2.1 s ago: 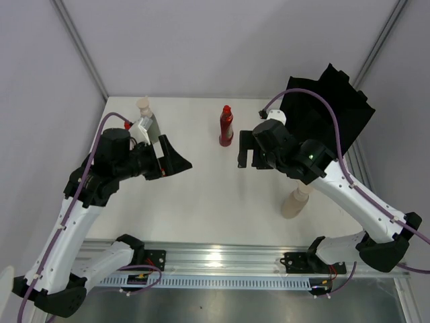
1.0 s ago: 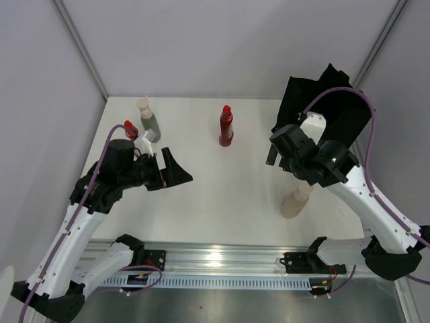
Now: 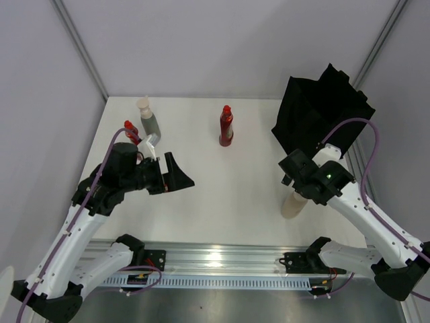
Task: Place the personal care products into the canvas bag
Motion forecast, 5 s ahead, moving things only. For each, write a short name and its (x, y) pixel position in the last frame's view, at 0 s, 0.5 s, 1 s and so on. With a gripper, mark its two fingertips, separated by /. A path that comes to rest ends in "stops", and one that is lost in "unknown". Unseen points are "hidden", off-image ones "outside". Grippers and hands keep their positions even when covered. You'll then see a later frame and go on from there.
beige pump bottle: (296, 199) (296, 199) (296, 199) (296, 196) (296, 196) (295, 196) (296, 194) (297, 175) (295, 130) (312, 96) (329, 81)
robot's right gripper: (293, 180)/(319, 193) (290, 192)/(315, 200) (287, 187)/(311, 195) (289, 186)/(313, 194) (291, 176)/(313, 183) (291, 183)/(310, 188) (294, 183)/(306, 186) (296, 161)/(310, 163) (292, 109)/(308, 109) (312, 56)/(328, 59) (336, 54)/(351, 58)

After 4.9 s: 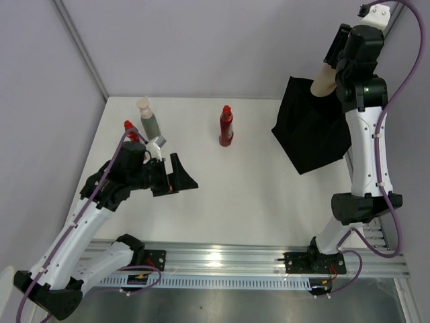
beige pump bottle: (331, 74) (323, 103) hidden hidden hidden (318, 135) hidden (318, 135) stops
robot's left gripper: (179, 190)/(197, 185) (178, 192)/(197, 186) (176, 194)/(195, 187) (175, 195)/(194, 188) (175, 196)/(194, 188) (173, 197)/(192, 189) (171, 196)/(190, 190) (165, 199)/(184, 193) (164, 199)/(185, 192) (163, 202)/(184, 194) (162, 203)/(183, 195)
robot's right gripper: (336, 47)/(351, 51) (321, 84)/(334, 86) (322, 110)/(334, 113) (320, 118)/(332, 121) (318, 126)/(330, 129) (319, 118)/(334, 122) (297, 86)/(320, 89) (225, 119)/(248, 113) (216, 118)/(238, 115) (217, 120)/(236, 117) (227, 113)/(238, 113)

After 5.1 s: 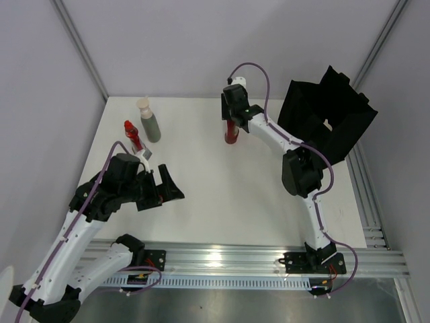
red bottle: (232, 124) (236, 127) (258, 117) (254, 138) (252, 145) (251, 147) (251, 146) (251, 145) (252, 130) (284, 103) (326, 84)
robot's left gripper: (162, 203)/(183, 195) (163, 201)/(184, 194) (169, 198)/(188, 191) (169, 200)/(188, 193) (168, 202)/(187, 195) (168, 202)/(188, 196) (166, 203)/(186, 197) (164, 205)/(185, 199) (165, 203)/(186, 197) (169, 199)/(189, 193) (171, 198)/(190, 193)
robot's right gripper: (228, 113)/(239, 113) (230, 118)/(242, 116) (250, 104)/(263, 102) (246, 130)/(258, 128) (243, 136)/(254, 134) (240, 135)/(258, 132) (243, 139)/(262, 138) (248, 139)/(259, 138) (247, 124)/(258, 121) (277, 82)/(291, 81) (332, 63)/(347, 66)

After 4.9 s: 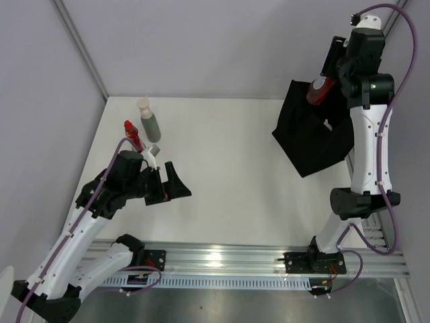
red bottle: (325, 83) (331, 86) (329, 95) hidden hidden (316, 122) hidden (316, 117) (316, 117) (316, 117) hidden
robot's left gripper: (171, 198)/(190, 193) (171, 198)/(190, 193) (171, 198)/(191, 191) (174, 193)/(194, 184) (175, 188)/(195, 178) (170, 188)/(191, 179) (140, 151)/(162, 138) (122, 137)/(141, 124) (119, 139)/(137, 127) (124, 135)/(138, 125) (133, 136)/(141, 132)
robot's right gripper: (328, 65)/(343, 67) (348, 64)/(363, 67) (334, 81)/(346, 83) (319, 99)/(330, 100) (315, 108)/(325, 109) (314, 100)/(330, 103) (278, 71)/(296, 72) (253, 89)/(271, 88) (255, 89)/(273, 88) (259, 89)/(277, 88) (263, 93)/(282, 92)

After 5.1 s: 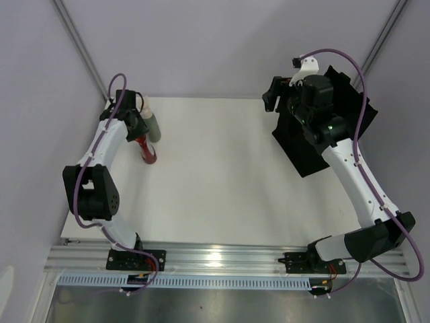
red bottle: (144, 146) (214, 178) (220, 180) (222, 180) (222, 180) (222, 180) (222, 178) (242, 152) (323, 88) (334, 96) (336, 110)
robot's left gripper: (137, 138)/(145, 134) (205, 165)/(214, 165) (216, 168)/(226, 169) (212, 167)/(237, 167) (170, 164)/(193, 156) (151, 202)/(173, 194) (150, 202)/(172, 195) (156, 195)/(178, 188) (165, 189)/(187, 184) stops
robot's right gripper: (264, 96)/(282, 95) (265, 136)/(282, 135) (275, 140)/(294, 139) (276, 142)/(295, 142) (227, 154)/(250, 152) (208, 168)/(230, 167) (217, 171)/(227, 170) (230, 141)/(242, 139) (337, 60)/(353, 66) (347, 61)/(360, 66) (347, 87)/(359, 90)

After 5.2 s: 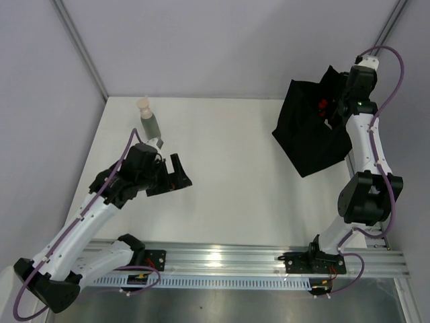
red bottle: (335, 114) (331, 122) (329, 124) hidden (327, 129) stops
grey-green pump bottle: (149, 121) (149, 121) (149, 121) (149, 121) (149, 121) (149, 121) (149, 121) (150, 121) (163, 126) (193, 144) (215, 157)
robot's left gripper: (168, 188)/(190, 182) (169, 188)/(191, 182) (169, 189)/(191, 182) (168, 189)/(190, 181) (151, 170)/(174, 159) (131, 127)/(151, 113) (136, 118)/(155, 110) (142, 108)/(155, 104) (153, 111)/(164, 108) (197, 135)/(209, 135) (205, 141)/(225, 142)
robot's right gripper: (344, 95)/(356, 98) (343, 106)/(355, 109) (335, 115)/(346, 118) (332, 110)/(348, 115) (328, 82)/(344, 88) (255, 92)/(273, 91) (255, 97)/(274, 95) (253, 103)/(271, 100) (252, 104)/(270, 101) (259, 120)/(277, 119) (268, 120)/(287, 120)

